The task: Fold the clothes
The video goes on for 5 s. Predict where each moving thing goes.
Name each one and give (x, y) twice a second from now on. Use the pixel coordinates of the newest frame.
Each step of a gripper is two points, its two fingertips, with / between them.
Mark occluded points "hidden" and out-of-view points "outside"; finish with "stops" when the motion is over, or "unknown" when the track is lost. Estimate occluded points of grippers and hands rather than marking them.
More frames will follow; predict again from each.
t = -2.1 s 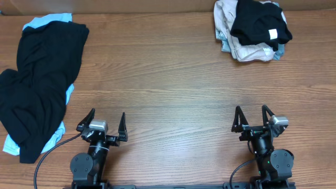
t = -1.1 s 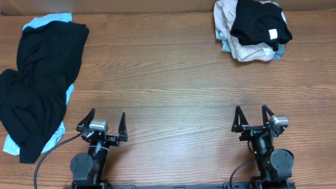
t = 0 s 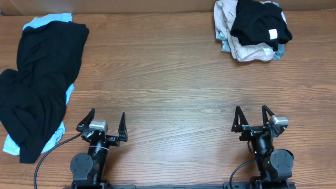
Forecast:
black t-shirt: (40, 85) (40, 85) (40, 85) (40, 85) (40, 85) (40, 85) (40, 85) (40, 85) (40, 85) (42, 85) (64, 84)
robot's left gripper: (94, 109)/(122, 112) (94, 109)/(122, 112) (93, 108)/(121, 110) (74, 105)/(108, 106) (66, 82)/(103, 83) (68, 56)/(101, 58) (14, 58)/(44, 52) (31, 73)/(52, 70) (45, 77)/(50, 76) (48, 72)/(48, 72) (90, 52)/(90, 52)
robot's right gripper: (238, 107)/(263, 106) (238, 107)/(263, 106) (237, 106)/(262, 103) (240, 111)/(266, 99) (234, 86)/(259, 85) (215, 71)/(236, 76) (215, 75)/(236, 80) (216, 76)/(238, 82) stops

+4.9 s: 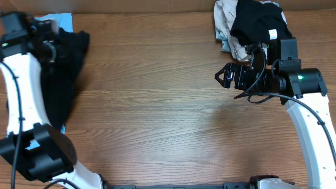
black t-shirt: (48, 83) (126, 88) (137, 87) (147, 87) (150, 87) (150, 87) (136, 82) (129, 82) (125, 84) stops
robot's left gripper: (71, 52)/(72, 52) (151, 55)/(151, 56) (157, 60)/(177, 66) (117, 89)/(140, 89) (112, 97)/(132, 95) (134, 116)/(149, 117) (96, 113)/(120, 108) (103, 84)/(129, 85) (157, 105)/(178, 118) (155, 117)/(168, 126) (157, 123)/(160, 125)
robot's right gripper: (216, 77)/(238, 83) (226, 79)/(247, 87) (254, 77)/(275, 91) (245, 80)/(267, 91) (221, 84)/(243, 90) (220, 83)/(239, 90) (220, 84)/(240, 91) (221, 84)/(240, 91) (224, 84)/(245, 91) (224, 84)/(246, 91) (225, 79)/(245, 88)

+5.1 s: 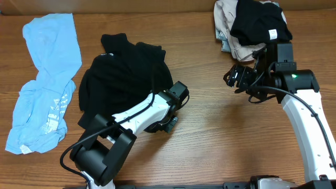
black t-shirt: (124, 85) (124, 81) (119, 77) (123, 82) (128, 88) (130, 92) (135, 91) (145, 87) (147, 93) (149, 99) (149, 101)
robot's left gripper: (158, 124)/(158, 124) (144, 109)/(144, 109) (127, 65)/(127, 65) (127, 65)/(127, 65) (125, 68)/(125, 68) (134, 78)/(134, 78) (129, 77)/(129, 77) (108, 65)/(108, 65) (85, 58)/(85, 58) (95, 72)/(95, 72) (99, 70)/(99, 70)
robot's right gripper: (225, 78)/(245, 87) (223, 74)/(243, 83) (199, 63)/(218, 70) (169, 59)/(185, 67) (164, 54)/(178, 63) (160, 68)/(173, 76) (157, 83)/(159, 84) (203, 74)/(203, 74) (228, 95)/(229, 95) (231, 105)/(235, 107) (215, 103)/(226, 107)

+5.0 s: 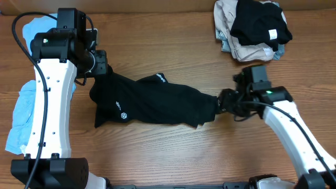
black t-shirt: (149, 101) (147, 101) (146, 100) (145, 100) (146, 99) (155, 74) (160, 81) (152, 53) (144, 25) (145, 25) (158, 55)
robot's left gripper: (99, 70)/(99, 70) (100, 70)/(100, 70) (100, 71)/(100, 71) (100, 71)/(100, 71) (98, 68)/(98, 68) (79, 40)/(79, 40) (40, 45)/(40, 45) (40, 11)/(40, 11) outside (85, 36)/(85, 36) (108, 76)/(108, 76)
robot's right gripper: (215, 103)/(226, 107) (192, 116)/(202, 119) (191, 118)/(201, 121) (191, 119)/(193, 119) (202, 104)/(202, 104) (245, 65)/(245, 65) (297, 74)/(297, 74) (276, 23)/(276, 23) outside (231, 34)/(231, 34) (232, 70)/(232, 70)

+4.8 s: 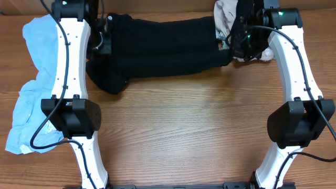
black t-shirt: (155, 50) (162, 62) (165, 88) (164, 86) (163, 84) (162, 84) (161, 85) stops
robot's left gripper: (104, 60)/(104, 60) (104, 92)/(105, 92) (106, 124)/(106, 124) (109, 106)/(110, 106) (111, 92)/(111, 92) (95, 96)/(121, 91) (85, 30)/(116, 29) (106, 27)/(130, 28) (115, 35)/(133, 36) (121, 32)/(128, 32) (124, 36)/(124, 36)
robot's right gripper: (231, 56)/(231, 56) (236, 96)/(236, 96) (240, 134)/(240, 134) (235, 115)/(236, 115) (230, 102)/(230, 102) (223, 100)/(238, 108) (227, 57)/(252, 65) (229, 65)/(253, 72) (231, 68)/(253, 74) (233, 68)/(251, 73) (233, 59)/(246, 63)

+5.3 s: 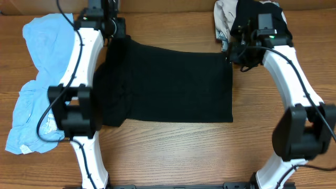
black t-shirt: (159, 85) (158, 86) (158, 87) (158, 87) (159, 90) (156, 94) (154, 98) (159, 100) (173, 100) (180, 100) (174, 100)
robot's left gripper: (117, 27)/(117, 27) (113, 38)/(113, 38) (111, 42)/(111, 42) (110, 43)/(110, 43) (108, 55)/(108, 55) (107, 75)/(107, 75) (94, 92)/(119, 93) (82, 60)/(110, 58) (76, 52)/(107, 50) stops
robot's right gripper: (224, 57)/(237, 60) (220, 58)/(231, 61) (217, 55)/(229, 57) (222, 58)/(222, 58) (236, 58)/(236, 58) (240, 82)/(240, 82) (226, 97)/(244, 102) (221, 104)/(222, 104) (251, 99)/(252, 99) (238, 91)/(238, 91) (185, 87)/(196, 89)

